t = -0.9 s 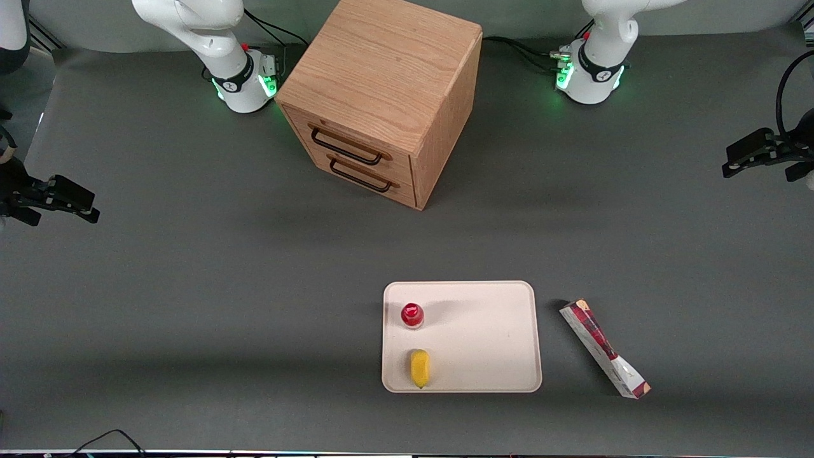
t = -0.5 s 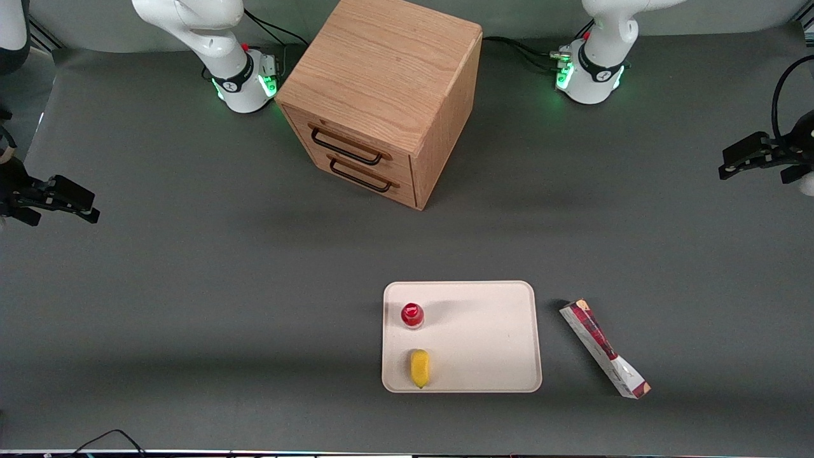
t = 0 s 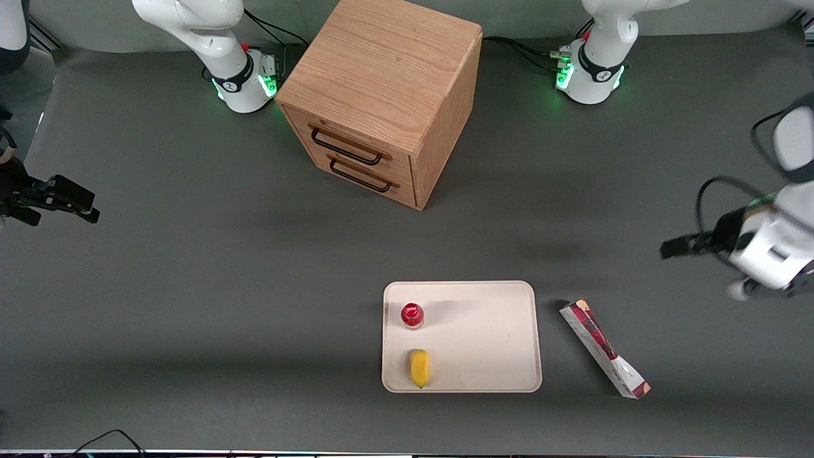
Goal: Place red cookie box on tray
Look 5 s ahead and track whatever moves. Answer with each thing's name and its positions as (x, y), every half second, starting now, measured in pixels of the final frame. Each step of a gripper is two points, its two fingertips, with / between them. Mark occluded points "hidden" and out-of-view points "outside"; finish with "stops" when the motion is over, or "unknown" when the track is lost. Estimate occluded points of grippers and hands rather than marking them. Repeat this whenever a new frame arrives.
red cookie box: (605, 349) (605, 349) (605, 349) (605, 349) (611, 350) (604, 342) (548, 331) (522, 328) (525, 332) stops
gripper: (663, 254)/(708, 249) (604, 332)/(638, 315) (584, 357)/(612, 339) (597, 354)/(612, 345) (611, 357)/(613, 356) (598, 343)/(601, 343) (528, 331)/(530, 331) (514, 331)/(517, 331) (525, 339)/(527, 339) (513, 343)/(539, 342) (551, 343)/(594, 340)

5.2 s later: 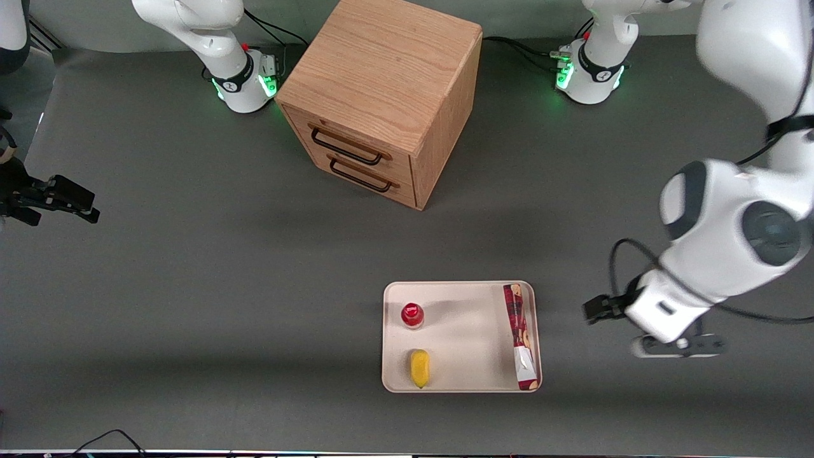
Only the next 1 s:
gripper: (588, 321)/(633, 320) (687, 247)/(742, 248) (708, 199)/(767, 199)

